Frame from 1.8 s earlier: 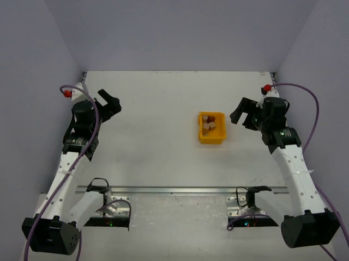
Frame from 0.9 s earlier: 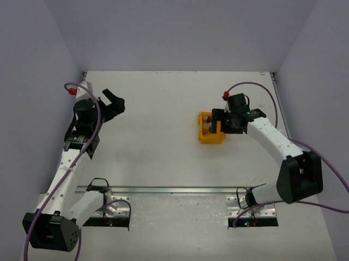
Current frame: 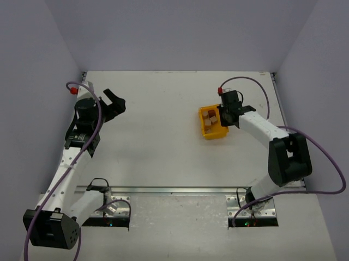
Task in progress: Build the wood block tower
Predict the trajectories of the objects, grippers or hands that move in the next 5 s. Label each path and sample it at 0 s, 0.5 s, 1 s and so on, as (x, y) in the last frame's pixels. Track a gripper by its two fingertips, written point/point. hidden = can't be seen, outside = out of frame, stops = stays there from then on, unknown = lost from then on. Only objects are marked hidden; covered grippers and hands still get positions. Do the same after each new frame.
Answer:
yellow plastic bin: (213, 122) (217, 106) (216, 95) (204, 98) (199, 102) (203, 107) (197, 113) (196, 111) (216, 89) (227, 91) (236, 96)
long wooden block: (208, 127) hidden hidden hidden hidden hidden hidden hidden (183, 122) stops
wooden cube with dark mark: (208, 123) hidden hidden hidden hidden hidden hidden (174, 120) stops
light wooden cube: (205, 114) hidden hidden hidden hidden hidden (177, 112) stops
dark red block: (212, 113) hidden hidden (209, 101) hidden hidden (192, 129) (190, 132) stops
light wooden cube: (213, 120) hidden hidden hidden hidden hidden hidden (188, 137) stops
robot's left gripper: (106, 108)/(123, 101) (103, 109)/(121, 101) stops
robot's right gripper: (224, 122)/(225, 122) (215, 105)/(216, 105) (219, 88)/(219, 88) (204, 95)/(203, 95) (195, 98)/(195, 98) (198, 103)/(198, 103) (190, 112)/(189, 111) (184, 116)/(184, 116) (206, 88)/(206, 87) (236, 88)/(236, 88) (246, 95)/(246, 95)

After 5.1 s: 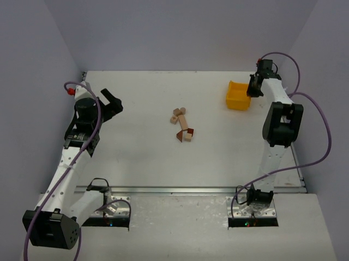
yellow plastic bin: (239, 96) (247, 96) (251, 97) stops
long wooden block: (183, 122) (183, 122) (183, 122) (183, 123) (182, 123) (183, 123) (172, 117) (154, 128) (155, 139) stops
robot's left gripper: (101, 109)/(119, 101) (102, 108)/(120, 101) (103, 110)/(120, 102) (106, 116)/(123, 108) (108, 117)/(125, 109) (108, 117)/(125, 109) (108, 117)/(125, 109) (107, 117)/(124, 109) (106, 117)/(123, 109) stops
robot's right gripper: (250, 95)/(250, 95) (250, 93)/(263, 98) (224, 85)/(241, 86) (182, 123)/(197, 117) (177, 128)/(192, 121) (182, 123)/(185, 121) (174, 116)/(177, 113) (153, 131)/(153, 128) (154, 141)/(155, 137) (154, 141)/(154, 137) (155, 145)/(157, 135)

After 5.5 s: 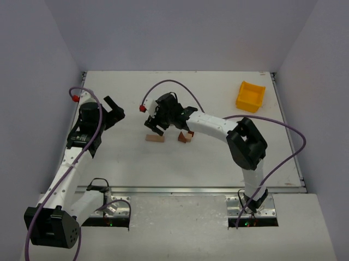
robot's left gripper: (105, 119)/(122, 110) (132, 115)/(149, 112) (158, 121)/(175, 118) (164, 122)/(178, 118) (167, 124)/(176, 121) (169, 122)/(174, 120) (168, 123)/(172, 122) (161, 120)/(166, 120) (153, 129)/(157, 130) (147, 131)/(151, 132) (146, 135)/(151, 135)
robot's right gripper: (153, 130)/(159, 118) (188, 127)/(205, 119) (216, 139)/(236, 138) (220, 139)/(240, 140) (221, 140)/(241, 140) (221, 140)/(241, 141) stops

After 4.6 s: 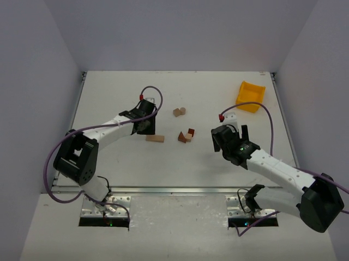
robot's left gripper: (148, 132)/(152, 132) (146, 135)/(151, 135) (146, 135)/(151, 136) (146, 136)/(151, 136) (147, 136)/(151, 136) (147, 135)/(151, 136) (146, 135)/(151, 136) (145, 134)/(153, 135) (144, 117)/(161, 119) (140, 136)/(140, 136) (145, 144)/(145, 144)

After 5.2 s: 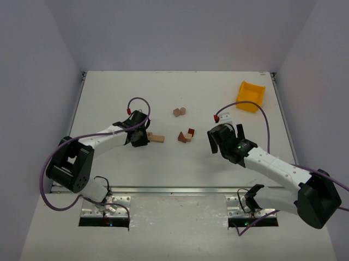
light wooden cube: (177, 112) (177, 112) (177, 112) (177, 112) (177, 112) (177, 112) (177, 112) (176, 112) (176, 113) (175, 110) (167, 119)
robot's left gripper: (145, 144)/(145, 144) (147, 139)/(147, 139) (146, 140)/(146, 140) (140, 115)/(158, 113) (173, 95)/(185, 105) (175, 107)/(185, 115) (175, 109)/(182, 114) (176, 110)/(180, 113) (175, 111)/(178, 113) (176, 107)/(178, 110) (168, 118)/(167, 122)

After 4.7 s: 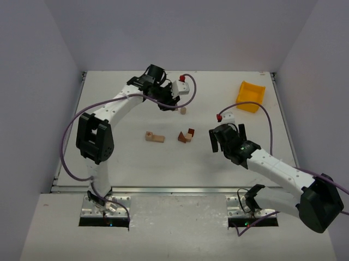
light wooden cube: (174, 108) (164, 125) (161, 129) (158, 132) (156, 134) stops
robot's left gripper: (175, 104)/(175, 108) (164, 124)/(163, 128) (161, 128)/(160, 132) (158, 132)/(158, 136) (157, 131)/(157, 135) (157, 133)/(156, 137) stops

